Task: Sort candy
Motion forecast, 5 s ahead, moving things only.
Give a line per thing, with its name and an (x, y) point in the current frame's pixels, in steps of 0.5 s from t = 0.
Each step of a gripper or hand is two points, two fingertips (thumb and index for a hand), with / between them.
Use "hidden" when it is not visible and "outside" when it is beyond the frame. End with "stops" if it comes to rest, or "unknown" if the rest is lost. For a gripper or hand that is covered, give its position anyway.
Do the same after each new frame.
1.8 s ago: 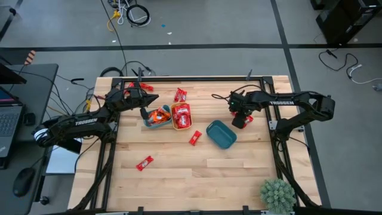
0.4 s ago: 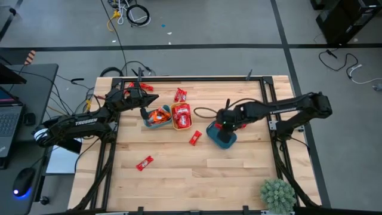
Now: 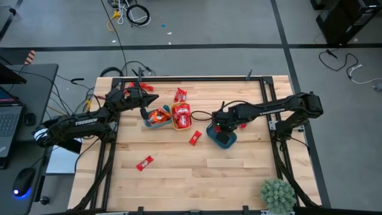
red wrapped candy: (247, 122) hidden hidden hidden (238, 118) (219, 129) (215, 134) stops
robot's right gripper: (224, 130)/(224, 129) (243, 127)/(244, 120) (244, 128)/(244, 121) (245, 126)/(245, 125) (235, 119)/(236, 119) (218, 132)/(219, 132) (216, 137)/(217, 135) (203, 133)/(202, 125) (198, 140)/(195, 133) (198, 141)/(194, 134) (196, 134)/(195, 133)

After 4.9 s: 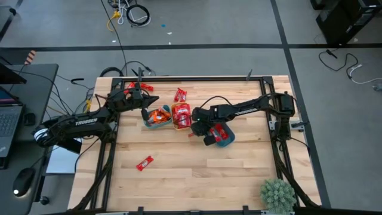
red wrapped candy: (196, 133) (204, 131) (212, 129) (215, 128) stops
red wrapped candy: (144, 163) (144, 163) (144, 163) (144, 163) (144, 163) (144, 163) (144, 163) (144, 163) (149, 157) (156, 148) hidden
robot's left gripper: (159, 97)/(159, 97) (159, 97)/(159, 97) (159, 96)/(159, 96) (164, 101)/(164, 101) (159, 116)/(159, 116) (144, 137)/(144, 137) (145, 151)/(148, 156) (142, 158)/(146, 166) (148, 159)/(148, 160) (166, 135)/(166, 136) (196, 126)/(196, 126)
robot's right gripper: (196, 134)/(196, 134) (199, 121)/(199, 120) (220, 132)/(221, 131) (217, 132)/(219, 129) (217, 121)/(217, 121) (212, 119)/(212, 119) (212, 120)/(212, 120) (213, 120)/(213, 120) (213, 120)/(213, 120) (225, 115)/(225, 115) (227, 124)/(227, 124)

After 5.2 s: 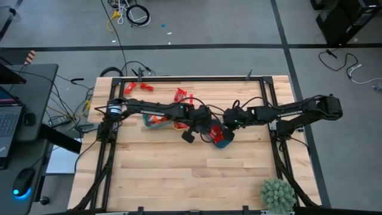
red wrapped candy: (178, 94) (178, 94) (178, 94) (178, 94) hidden (178, 94) (178, 94) (181, 90) (184, 85) (198, 105) (213, 124)
robot's left gripper: (202, 127)/(202, 127) (210, 133)/(210, 134) (212, 131)/(210, 134) (209, 115)/(208, 119) (188, 97)/(188, 97) (176, 90)/(178, 92) (176, 88)/(180, 93) (179, 88)/(180, 90) (186, 83)/(186, 83) (207, 108)/(207, 108) (217, 125)/(217, 126)
robot's right gripper: (223, 125)/(223, 125) (222, 122)/(222, 122) (223, 119)/(223, 119) (225, 119)/(225, 119) (226, 112)/(226, 112) (225, 110)/(225, 110) (225, 110)/(225, 110) (225, 110)/(225, 110) (228, 109)/(228, 109) (234, 101)/(234, 101) (235, 99)/(235, 99)

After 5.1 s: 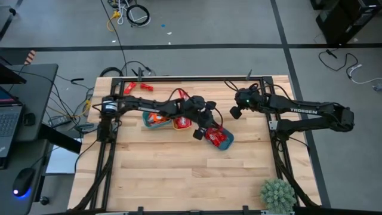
red wrapped candy: (216, 128) (220, 134) (222, 137) stops
red wrapped candy: (183, 97) (183, 97) (183, 97) (183, 97) (182, 97) (182, 97) (184, 94) (199, 105) (217, 124) (221, 129) (220, 133)
robot's left gripper: (219, 126)/(219, 126) (223, 125)/(221, 128) (215, 101)/(215, 106) (185, 88)/(186, 89) (182, 90)/(186, 95) (182, 91)/(185, 95) (185, 83)/(185, 84) (207, 102)/(207, 102) (223, 122)/(222, 123) (226, 125)/(226, 126) (225, 122)/(222, 128)

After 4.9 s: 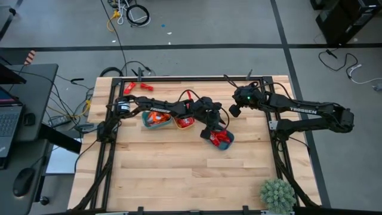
hand on the left: outside outside outside outside (133, 206)/(122, 196) (136, 204)/(126, 194) (142, 205)/(133, 195) (145, 207)/(134, 196) (140, 207)/(127, 195) (137, 198)/(128, 189) (136, 197)/(130, 189)
robot's left gripper: (226, 124)/(224, 129) (206, 106)/(206, 107) (171, 89)/(171, 89) (152, 83)/(152, 83) (148, 88)/(148, 91) (149, 87)/(149, 88) (156, 86)/(156, 86) (156, 81)/(156, 81) (151, 80)/(151, 81) (148, 79)/(151, 85) (148, 84)/(151, 88)

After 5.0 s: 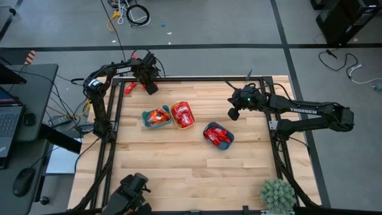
red wrapped candy: (150, 85) (161, 82) (195, 102) (214, 120) (216, 127) (218, 131) stops
hand on the left: (136, 197)/(130, 189) (145, 201)/(138, 192) outside outside outside outside outside (126, 204)/(113, 193) (121, 203)/(107, 192) (119, 201)/(104, 190) (120, 198)/(104, 188)
robot's left gripper: (148, 84)/(151, 88) (158, 84)/(158, 84) (192, 98)/(192, 98) (215, 118)/(214, 119) (217, 126)/(216, 128) (219, 120)/(217, 126) (195, 94)/(195, 94) (154, 84)/(154, 84) (133, 85)/(133, 85) (129, 84)/(135, 88) (127, 86)/(133, 91)

